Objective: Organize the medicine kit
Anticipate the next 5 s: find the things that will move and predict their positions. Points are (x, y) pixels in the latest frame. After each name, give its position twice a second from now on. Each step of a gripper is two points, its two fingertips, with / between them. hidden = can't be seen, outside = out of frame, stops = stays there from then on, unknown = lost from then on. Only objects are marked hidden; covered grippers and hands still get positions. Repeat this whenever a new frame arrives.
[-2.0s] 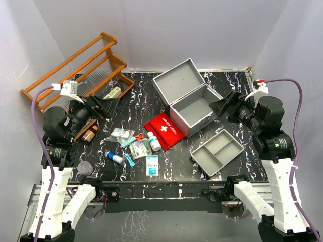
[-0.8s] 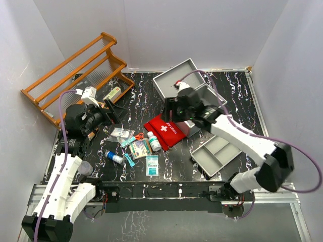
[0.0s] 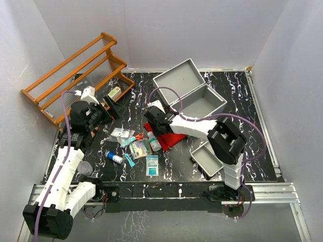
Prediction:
red first aid pouch: (165, 131) (165, 131) (164, 131) (162, 129) (152, 126) (142, 122) (133, 120) (129, 121) (127, 119) (113, 114) (108, 114)
robot's left gripper: (113, 112)/(126, 107) (114, 113)/(126, 107) (114, 114)/(126, 108) (115, 116)/(127, 110) (121, 118)/(131, 111) (126, 123)/(134, 116) (128, 121)/(128, 121) (126, 120)/(126, 120) (119, 119)/(119, 119) (110, 116)/(110, 116) (102, 114)/(102, 114)
robot's right gripper: (159, 131)/(167, 128) (159, 134)/(169, 129) (161, 134)/(167, 130) (164, 129)/(164, 129) (161, 119)/(161, 119) (147, 118)/(147, 118) (137, 120)/(137, 120) (131, 119)/(135, 118) (139, 118)/(139, 118) (128, 122)/(136, 120) (129, 130)/(137, 130)

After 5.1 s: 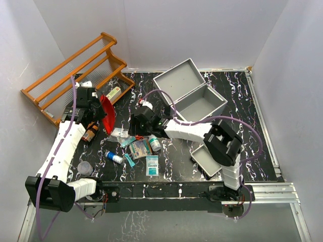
red first aid pouch: (107, 114) (110, 117) (111, 117) (111, 118) (112, 118) (118, 117) (125, 117) (129, 118) (130, 118) (129, 117) (127, 115)
clear bag of wipes: (121, 135) (121, 135) (121, 135) (120, 135) (123, 134) (133, 124) (137, 114) (132, 114) (131, 117) (130, 119) (129, 120)
robot's left gripper: (103, 114)/(103, 114) (106, 117)/(106, 117) (107, 118)/(107, 118) (107, 118)/(107, 118) (108, 119)/(108, 119) (113, 118)/(113, 118) (124, 117)/(124, 117) (126, 117)/(126, 117) (127, 117)/(127, 117) (127, 116)/(127, 116) (125, 113)/(125, 113)
robot's right gripper: (129, 132)/(137, 132) (127, 131)/(134, 132) (129, 131)/(133, 131) (125, 130)/(130, 131) (128, 129)/(128, 129) (137, 112)/(137, 112) (136, 105)/(136, 105) (128, 101)/(128, 101) (128, 109)/(129, 108) (128, 110)/(136, 108) (130, 104)/(139, 106)

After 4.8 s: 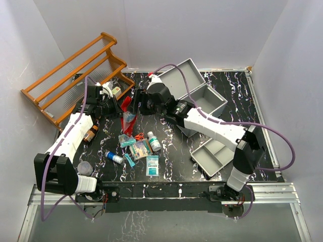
robot's right gripper: (128, 107)/(138, 107) (128, 105)/(134, 108) (130, 112)/(130, 112) (128, 118)/(128, 118) (124, 117)/(124, 117) (131, 112)/(132, 112) (127, 120)/(127, 120) (123, 119)/(123, 119) (125, 120)/(125, 120) (125, 119)/(126, 119) (133, 111)/(138, 111)

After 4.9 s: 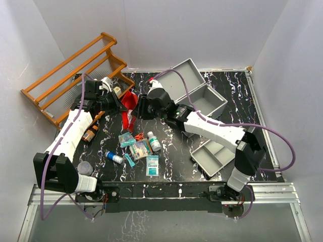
red first aid pouch: (129, 111) (130, 112) (132, 111) (131, 112) (126, 112) (116, 109) (109, 106) (111, 104) (118, 106) (127, 110) (134, 116)
clear bag of wipes: (131, 117) (132, 118) (133, 117) (132, 118) (127, 118) (116, 116) (110, 113) (112, 112) (118, 114) (127, 118) hidden
clear pack of colourful bandages: (140, 149) (140, 149) (140, 149) (140, 149) (140, 149) (140, 149) (141, 149) (142, 149) (146, 146) (145, 130) (136, 115)
white medicine bottle with teal label: (154, 142) (154, 142) (154, 142) (154, 142) (154, 142) (154, 142) (154, 142) (154, 142) (157, 141) (164, 137) (169, 135)
robot's left gripper: (127, 109)/(127, 109) (129, 110)/(129, 110) (130, 112)/(131, 111) (131, 116)/(131, 116) (127, 117)/(127, 117) (115, 115)/(115, 115) (105, 109)/(105, 109) (110, 109)/(110, 109) (118, 112)/(118, 112) (126, 116)/(126, 116) (134, 120)/(134, 120)
robot's right gripper: (132, 113)/(136, 113) (136, 115)/(140, 115) (134, 111)/(134, 111) (133, 110)/(133, 110) (131, 115)/(139, 114) (133, 138)/(142, 135) (132, 149)/(141, 146) (138, 150)/(144, 147) (148, 146)/(148, 146) (148, 128)/(148, 128) (135, 110)/(135, 110)

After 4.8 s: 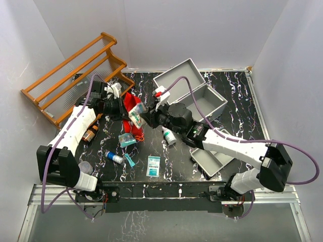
red first aid pouch: (133, 114) (136, 118) (138, 121) stops
clear pack of colourful bandages: (137, 115) (133, 114) (129, 113) (131, 111) (132, 110) (133, 110) (133, 109) (133, 109) (134, 113) (134, 114) (136, 116)
robot's left gripper: (132, 119)/(132, 119) (135, 123)/(135, 123) (137, 125)/(137, 125) (136, 126)/(136, 126) (134, 124)/(134, 124) (135, 123)/(135, 123) (136, 123)/(136, 123) stops
robot's right gripper: (140, 113)/(140, 113) (131, 106)/(131, 106) (130, 111)/(130, 110) (131, 112)/(132, 109) (137, 108)/(142, 103) (132, 104)/(138, 104) (131, 110)/(137, 111) (129, 111)/(130, 111) (134, 115)/(134, 115) (134, 118)/(134, 118) (138, 113)/(140, 113)

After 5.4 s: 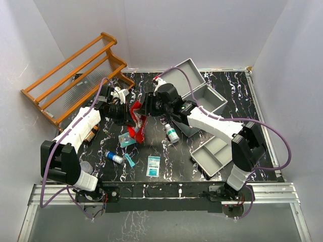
red first aid pouch: (137, 122) (137, 122) (136, 122) (136, 120) (136, 119) (136, 119) (136, 119) (135, 119) (133, 116) (124, 104) (124, 103)
clear bag of wipes: (136, 128) (136, 128) (136, 128) (136, 126) (135, 126) (135, 126) (136, 126) (135, 126) (133, 123) (125, 112) (126, 111)
clear pack of colourful bandages: (137, 118) (138, 118) (137, 118) (137, 117) (137, 116) (138, 116) (138, 117) (137, 116) (134, 113) (125, 101) (125, 101)
robot's left gripper: (136, 125)/(136, 125) (136, 125)/(136, 125) (136, 125)/(136, 125) (135, 124)/(135, 124) (135, 122)/(135, 122) (135, 122)/(135, 122) (136, 123)/(136, 123) (135, 123)/(135, 123) (132, 120)/(132, 120) (123, 109)/(123, 109) (125, 109)/(125, 109)
robot's right gripper: (139, 111)/(144, 111) (134, 115)/(139, 113) (136, 117)/(136, 117) (139, 112)/(139, 112) (139, 114)/(139, 114) (139, 112)/(139, 112) (139, 112)/(140, 113) (137, 107)/(142, 109) (148, 120)/(155, 120) (150, 156)/(155, 154) (156, 164)/(157, 163)

